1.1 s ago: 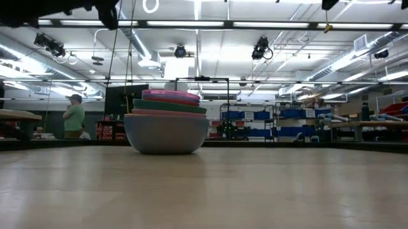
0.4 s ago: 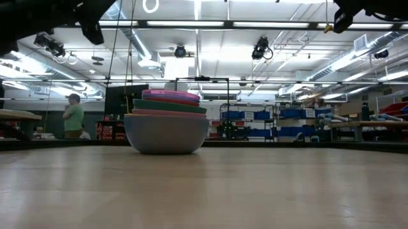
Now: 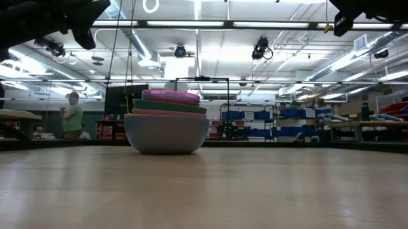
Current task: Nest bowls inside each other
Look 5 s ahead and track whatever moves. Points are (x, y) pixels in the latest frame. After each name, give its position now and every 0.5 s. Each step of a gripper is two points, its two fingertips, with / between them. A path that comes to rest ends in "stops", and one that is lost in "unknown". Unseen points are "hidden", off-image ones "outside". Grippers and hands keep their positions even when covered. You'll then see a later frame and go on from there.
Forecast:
robot's left gripper: (109, 2)/outside (110, 20)/(103, 11) (109, 47)/(103, 39) outside (100, 40)/(93, 32) (100, 56)/(92, 50) (100, 50)/(93, 44) stops
robot's right gripper: outside outside/(321, 5) (327, 43)/(318, 50) (326, 26)/(318, 33) (325, 38)/(317, 45) (317, 59)/(312, 65) stops

